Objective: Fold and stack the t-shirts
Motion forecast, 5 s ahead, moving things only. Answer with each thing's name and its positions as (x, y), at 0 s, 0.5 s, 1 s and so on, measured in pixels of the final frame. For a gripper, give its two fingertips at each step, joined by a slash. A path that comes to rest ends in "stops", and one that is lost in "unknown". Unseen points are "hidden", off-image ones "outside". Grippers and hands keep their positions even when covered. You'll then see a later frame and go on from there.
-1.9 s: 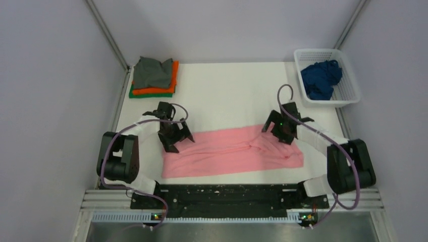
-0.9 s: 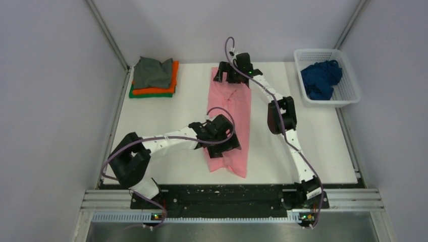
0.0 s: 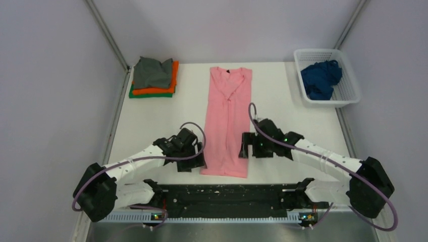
pink t-shirt: (227, 122) (227, 122) (227, 124) (227, 124) (228, 117) (228, 107) (228, 102) stops
robot's left gripper: (192, 171)/(206, 167) (204, 174)/(206, 173) (204, 172)/(204, 172) (207, 166)/(207, 166) (206, 161)/(206, 161) (210, 119)/(210, 119) (208, 101)/(208, 101) (203, 100)/(217, 94) (195, 130)/(209, 123) (203, 128)/(213, 123) (206, 128)/(208, 127)
robot's right gripper: (240, 155)/(256, 155) (243, 174)/(251, 175) (246, 178)/(246, 178) (245, 176)/(248, 176) (243, 174)/(243, 174) (244, 126)/(244, 126) (245, 104)/(246, 104) (243, 102)/(257, 105) (239, 130)/(252, 132) (240, 129)/(250, 131) (243, 131)/(248, 132)

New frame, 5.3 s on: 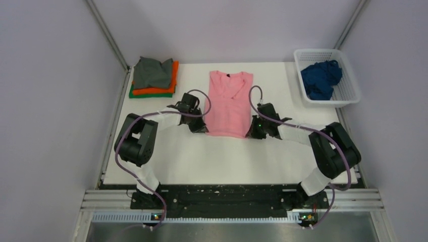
pink t-shirt: (229, 104) (224, 131) (224, 137) (224, 136) (223, 132) (223, 131) (223, 131) (224, 131) (219, 125) (201, 106) (171, 70)
robot's left gripper: (208, 132)/(208, 132) (201, 153)/(201, 153) (204, 131)/(204, 131) (202, 118)/(202, 118) (203, 117)/(205, 117) (194, 118)/(209, 112) (197, 131)/(213, 127) (203, 128)/(216, 126) (207, 125)/(207, 125) (185, 91)/(185, 91) (163, 57)/(163, 57)
robot's right gripper: (247, 136)/(247, 136) (251, 162)/(251, 162) (252, 138)/(252, 138) (247, 117)/(247, 117) (247, 114)/(248, 114) (245, 111)/(260, 113) (251, 129)/(267, 131) (253, 132)/(269, 134) (256, 132)/(273, 134) (264, 126)/(283, 127) (266, 124)/(284, 125)

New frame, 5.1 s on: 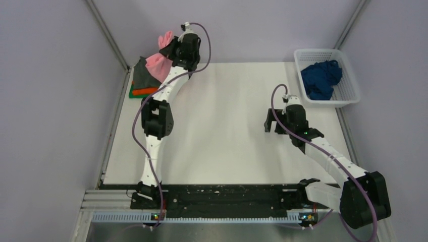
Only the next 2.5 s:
pink t-shirt: (163, 60) (159, 61) (154, 66) (153, 68) (153, 69) (154, 71)
robot's left gripper: (161, 52)/(161, 52) (158, 50)/(158, 50) (142, 56)/(142, 56) (139, 62)/(142, 62) (134, 64)/(150, 62) (154, 87)/(173, 81)

